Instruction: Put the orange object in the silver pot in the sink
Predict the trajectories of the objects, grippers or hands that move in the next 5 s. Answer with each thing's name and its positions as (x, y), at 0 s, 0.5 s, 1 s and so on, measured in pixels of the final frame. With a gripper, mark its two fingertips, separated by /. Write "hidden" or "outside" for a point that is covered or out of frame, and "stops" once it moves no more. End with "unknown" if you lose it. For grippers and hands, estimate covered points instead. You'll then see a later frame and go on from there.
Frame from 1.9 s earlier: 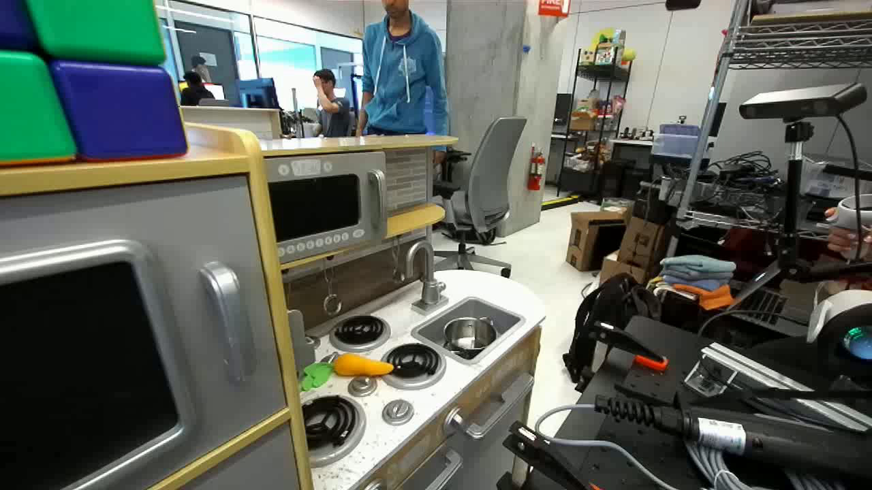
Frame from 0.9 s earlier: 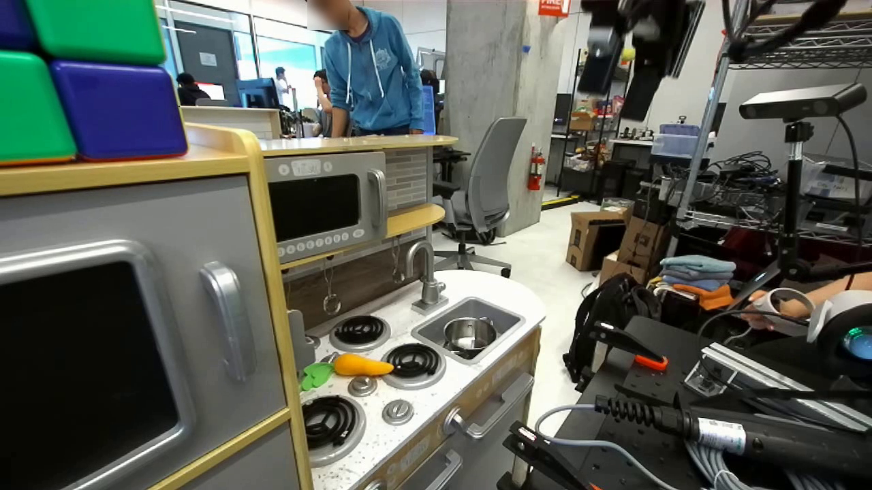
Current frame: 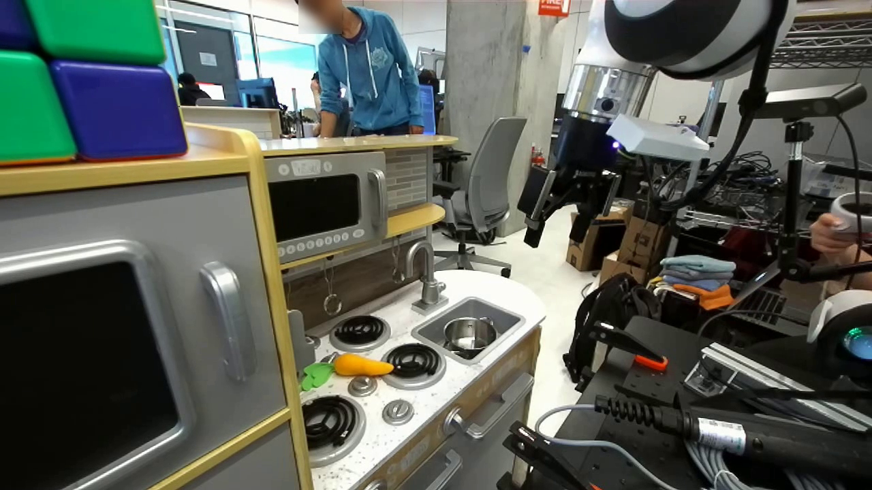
gripper: (574, 240)/(533, 245) (570, 229)/(545, 238) (559, 226)/(556, 237) (557, 234)/(553, 246) (525, 256)/(509, 270) (482, 286)/(459, 301) (474, 297)/(451, 312) (471, 303)/(447, 319) (440, 314)/(415, 335) (417, 329)/(389, 352) (399, 330)/(369, 354)

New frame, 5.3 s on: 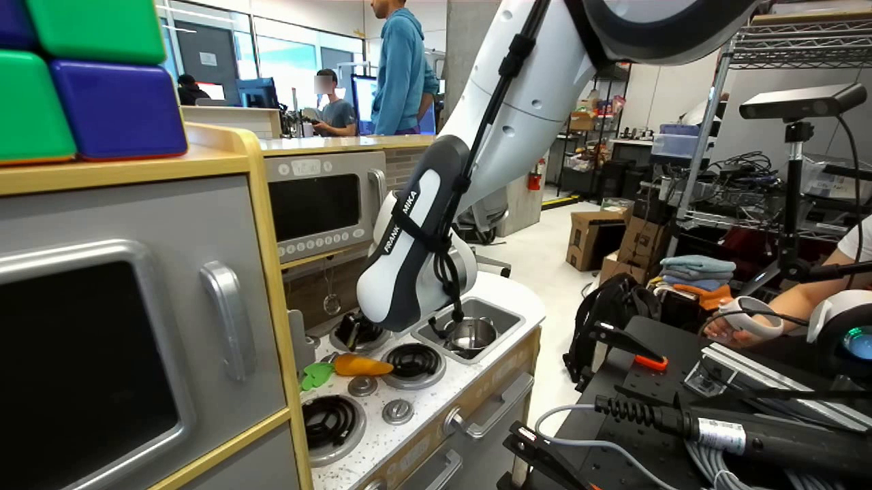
orange toy carrot with green leaves: (347, 369) (347, 369) (347, 369) (347, 369) (365, 360) (417, 336) (476, 311) (503, 302) (493, 300) (477, 314) (471, 332)
gripper: (386, 326)/(353, 347) (356, 332)/(318, 351) (365, 357)/(328, 377) (366, 372)/(345, 383) (374, 366)/(369, 369) (428, 345)/(425, 346) (481, 314)/(478, 315) (513, 307)/(510, 308) (497, 301)/(494, 302) (495, 295)/(476, 300) (485, 276)/(449, 279)

